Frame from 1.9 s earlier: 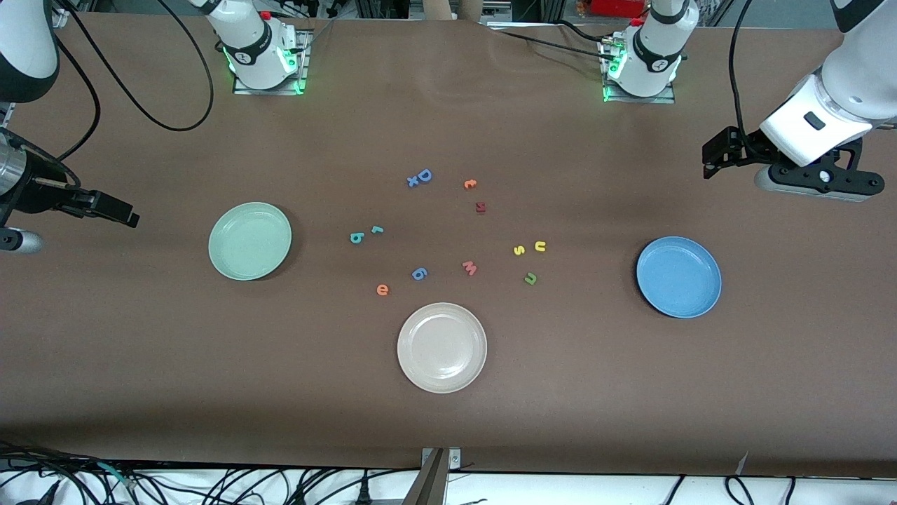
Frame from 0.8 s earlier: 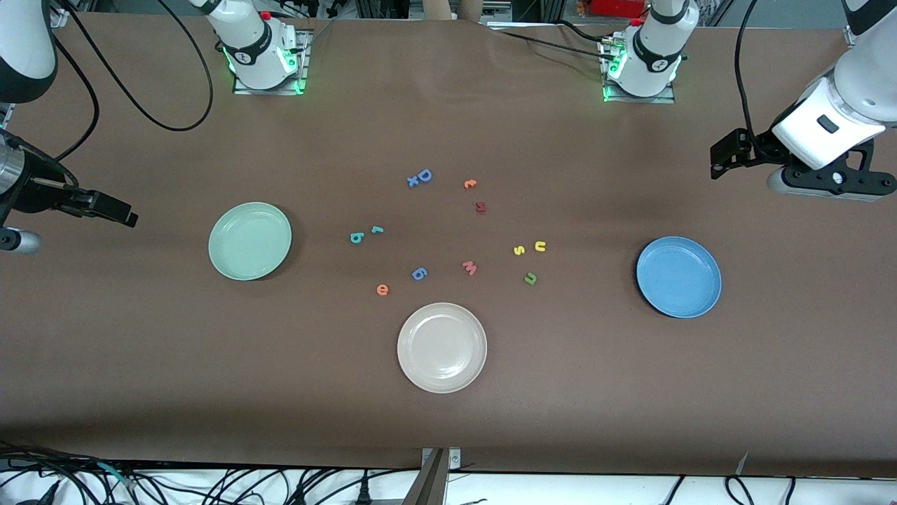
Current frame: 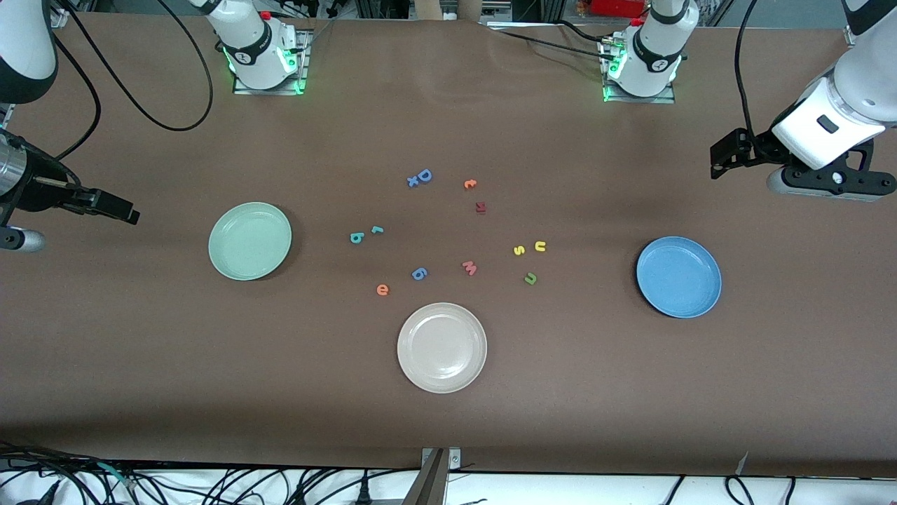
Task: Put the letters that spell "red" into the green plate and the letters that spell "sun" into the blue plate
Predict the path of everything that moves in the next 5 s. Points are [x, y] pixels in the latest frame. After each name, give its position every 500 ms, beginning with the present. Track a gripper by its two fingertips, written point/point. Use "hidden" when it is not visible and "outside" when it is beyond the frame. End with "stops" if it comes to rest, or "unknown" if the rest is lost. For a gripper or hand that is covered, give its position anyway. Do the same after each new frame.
robot's right gripper: [89, 210]/[136, 219] [94, 205]/[141, 214] [91, 205]/[138, 214] [91, 205]/[139, 214] [90, 205]/[138, 214] [91, 205]/[139, 214] [93, 205]/[140, 214] [93, 205]/[140, 214] [104, 204]/[151, 215] [188, 215]/[231, 230] [285, 213]/[321, 230]

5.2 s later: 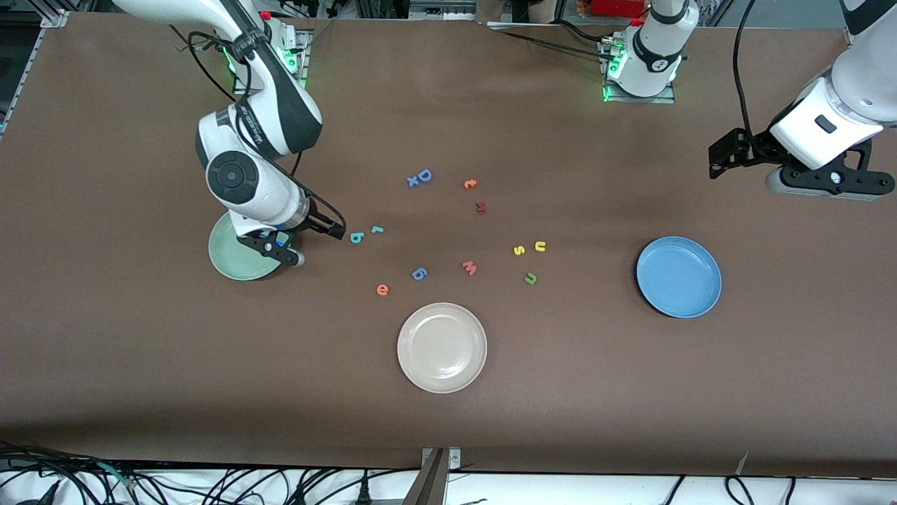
robot's left gripper: [712, 174]/[769, 179] [695, 187]/[748, 193] [619, 220]/[666, 229] [547, 247]/[587, 253] [534, 245]/[570, 250] [522, 235]/[556, 239] [526, 234]/[554, 238] [530, 237]/[550, 240] [530, 239]/[550, 242] [535, 243]/[546, 245] [537, 245]/[547, 246]
robot's right gripper: [300, 216]/[335, 232] [331, 216]/[363, 231] [342, 228]/[371, 242] [346, 229]/[372, 242] [340, 231]/[366, 242] [344, 232]/[363, 241] [346, 233]/[363, 241] [353, 236]/[363, 240] [353, 235]/[363, 240] [298, 228]/[310, 232] [228, 233]/[241, 235]

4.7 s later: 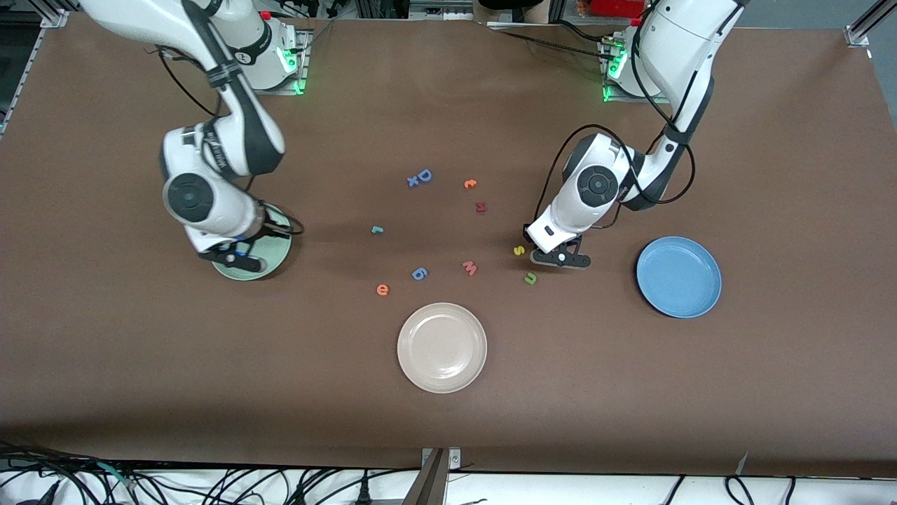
robot's left gripper: [535, 244]/[545, 245] [547, 246]/[557, 247] [626, 267]/[637, 269] [683, 267]/[693, 270] [673, 266]/[689, 271] [651, 268]/[688, 283] [593, 265]/[631, 277] [534, 272]/[571, 279] [524, 283]/[560, 288] [509, 275]/[544, 280] [516, 278]/[544, 282]
robot's right gripper: [266, 230]/[278, 233] [231, 233]/[243, 235] [235, 235]/[250, 237] [245, 229]/[275, 236] [314, 213]/[341, 225] [357, 216]/[380, 230] [363, 222]/[383, 234] [366, 225]/[385, 236] [367, 225]/[384, 236] [369, 226]/[383, 235] [373, 228]/[382, 234]

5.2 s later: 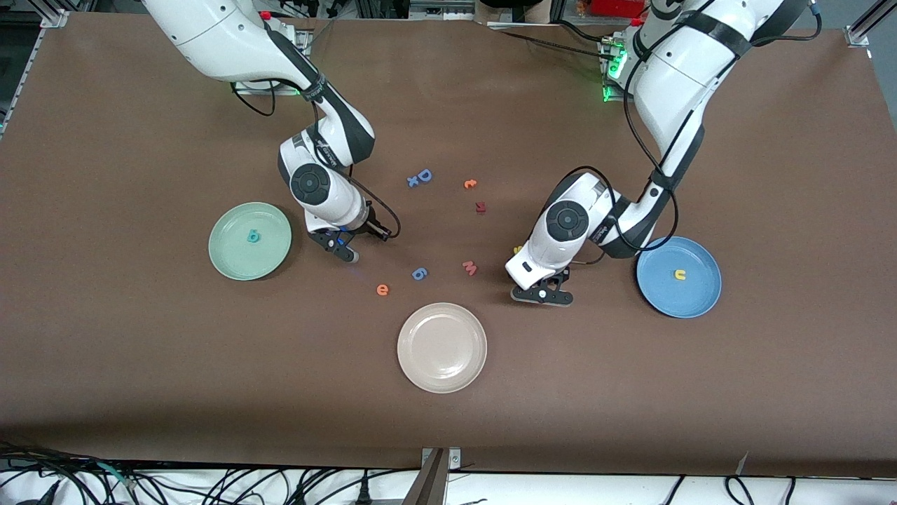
robot's left gripper: [521, 279]/[538, 281] [526, 279]/[539, 280] [558, 289]/[571, 290] [619, 292]/[632, 294] [682, 281]/[694, 285] [662, 277]/[673, 281] [652, 276]/[666, 282] [630, 273]/[664, 289] [576, 258]/[613, 268] [516, 241]/[553, 240] [504, 249]/[539, 244]
robot's right gripper: [374, 228]/[382, 233] [374, 228]/[382, 233] [336, 214]/[345, 219] [237, 223]/[248, 227] [260, 228]/[270, 230] [253, 228]/[280, 235] [286, 242]/[316, 253] [330, 267]/[359, 280] [365, 276]/[393, 286] [364, 284]/[392, 291] [367, 290]/[393, 296]

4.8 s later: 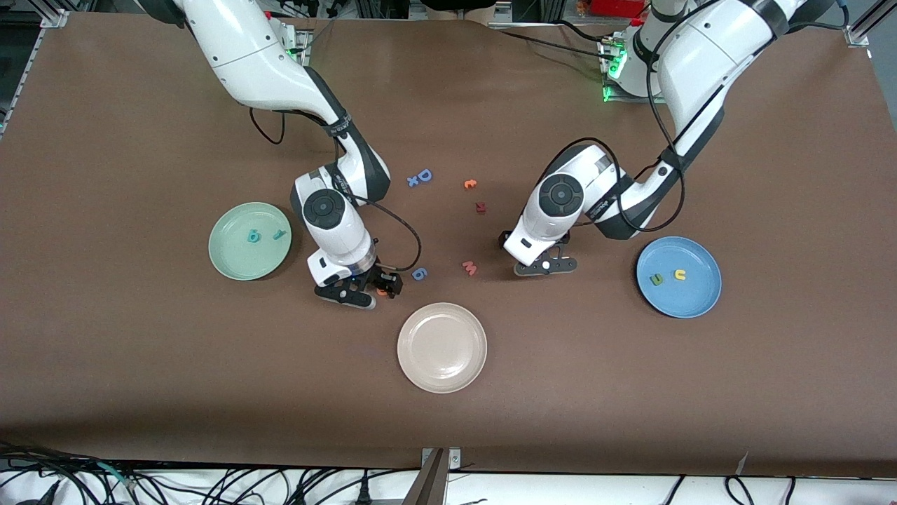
robot's left gripper: [511, 246]/[547, 243] [502, 248]/[536, 243] [506, 249]/[531, 245] [513, 249]/[527, 247] [516, 250]/[526, 249] [541, 259]/[552, 258] [600, 271]/[611, 272] [660, 274]/[671, 277] [665, 257]/[676, 260] [661, 254]/[679, 259] [652, 254]/[689, 265]
robot's right gripper: [364, 287]/[392, 294] [370, 292]/[390, 297] [373, 293]/[388, 297] [377, 296]/[390, 299] [384, 297]/[388, 298] [384, 297]/[388, 298] [387, 298]/[391, 298] [389, 296]/[399, 298] [386, 292]/[397, 295] [384, 289]/[396, 292] [376, 286]/[404, 292]

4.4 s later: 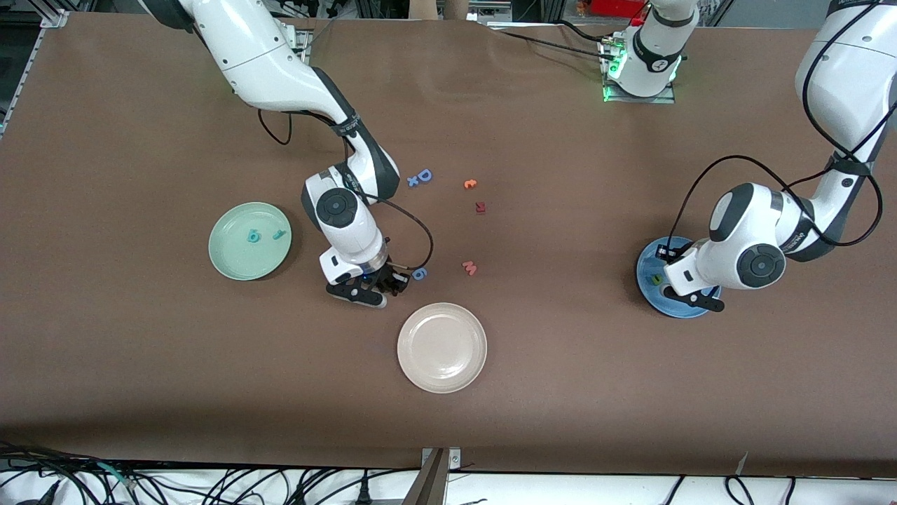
orange letter e: hidden hidden hidden hidden hidden hidden [398, 285] [398, 285] [398, 285] [398, 285] [376, 281]
robot's left gripper: [662, 254]/[677, 258] [652, 254]/[688, 264] [669, 257]/[710, 269] [680, 248]/[727, 262] [713, 252]/[767, 265] [712, 203]/[769, 214] [720, 206]/[777, 211] [715, 184]/[772, 189] [715, 178]/[772, 183] stops
robot's right gripper: [385, 289]/[396, 292] [376, 286]/[404, 293] [384, 287]/[399, 290] [385, 287]/[398, 290] [388, 286]/[401, 289] [393, 282]/[407, 285] [391, 282]/[407, 285] [391, 282]/[407, 286] [394, 283]/[406, 286] [394, 283]/[406, 286] [370, 278]/[382, 281]

